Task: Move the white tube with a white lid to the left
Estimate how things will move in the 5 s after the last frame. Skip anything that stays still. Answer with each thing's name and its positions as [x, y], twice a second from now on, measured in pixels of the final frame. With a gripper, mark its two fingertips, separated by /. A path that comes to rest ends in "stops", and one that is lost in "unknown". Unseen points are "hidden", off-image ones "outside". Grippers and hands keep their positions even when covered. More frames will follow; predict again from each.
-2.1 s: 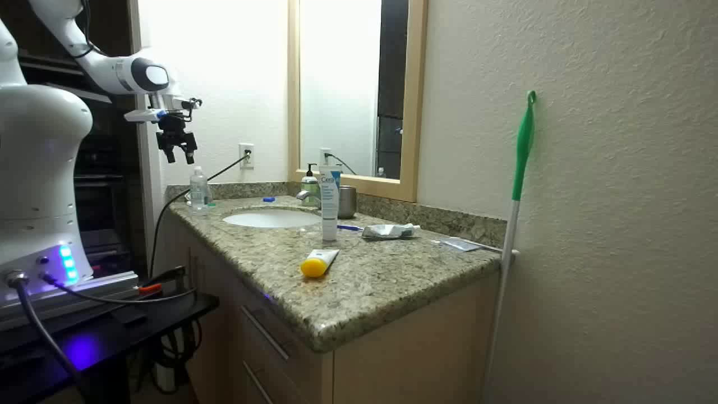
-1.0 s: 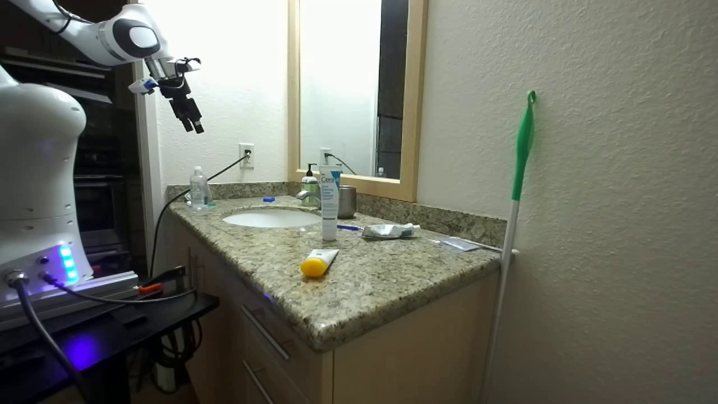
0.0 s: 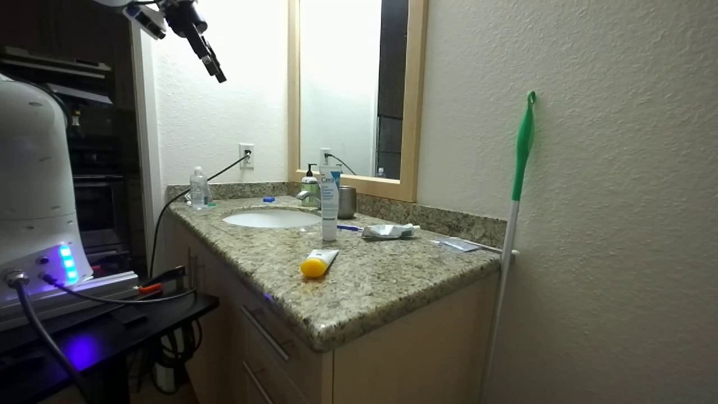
gripper: [219, 72]/[225, 80] [198, 100]/[214, 106] [218, 87]/[237, 93] [218, 86]/[237, 93] [218, 86]/[237, 93] [220, 90]/[236, 97] [260, 120]/[269, 124] [300, 133]/[308, 133] [305, 127]/[306, 132] [340, 121]/[335, 135] [330, 133]/[326, 145]

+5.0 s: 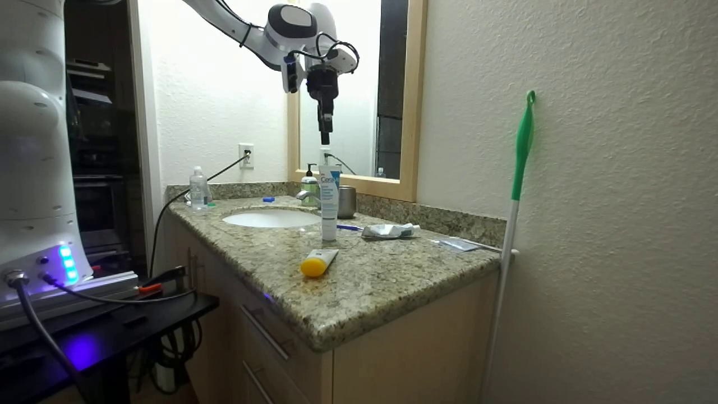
white tube with white lid: [330, 202] [330, 202] [330, 202] [330, 202] [330, 202] [330, 202] [329, 202] [315, 190] [279, 153] [241, 130] [218, 134]
gripper: [330, 133]/[326, 145] [322, 135]/[321, 147] [315, 150]/[313, 160] [316, 155]/[314, 164] [329, 165]/[327, 170] [331, 166]/[330, 171] [331, 175]/[330, 177] [313, 177]/[313, 177] [280, 134]/[279, 134] [229, 103]/[228, 103] [223, 120]/[222, 120]

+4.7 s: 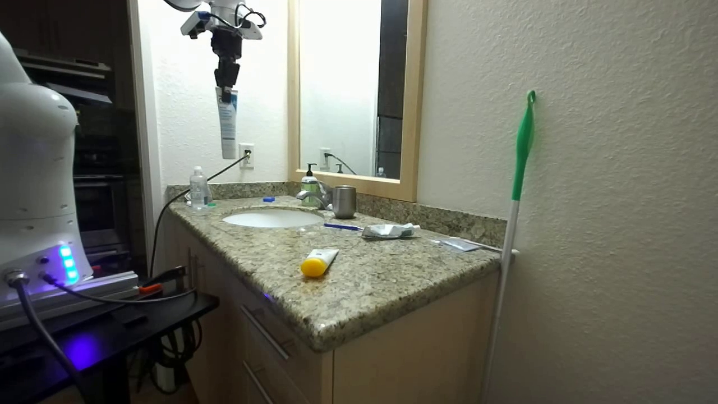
white tube with white lid: [228, 122] [213, 140] [201, 156] [209, 155] [221, 154] [237, 154] [236, 162] [231, 171] [221, 178] [221, 181] [226, 178]
gripper: [228, 103]/[227, 103] [213, 130]/[211, 130] [196, 140]/[195, 140] [203, 139]/[202, 139] [220, 139]/[219, 138] [229, 140]/[229, 140] [242, 151]/[242, 151] [235, 163]/[235, 163] [218, 162]/[218, 162] [217, 167]/[216, 167] [224, 168]/[223, 168]

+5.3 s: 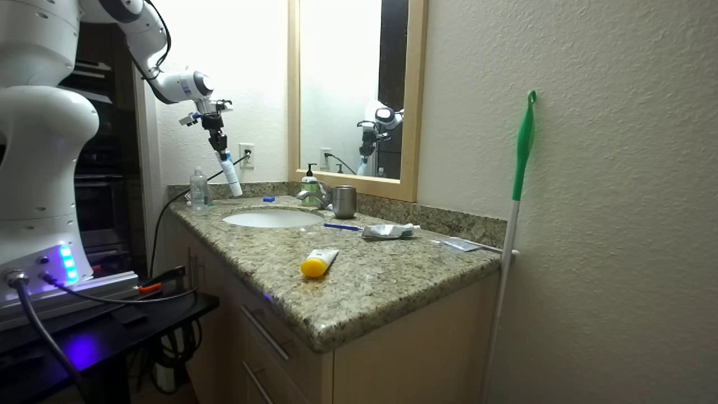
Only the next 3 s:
gripper: [225, 160]/[224, 160] [223, 152]/[222, 152] [217, 153]/[217, 153] [226, 165]/[226, 165] [233, 164]/[233, 164] stops

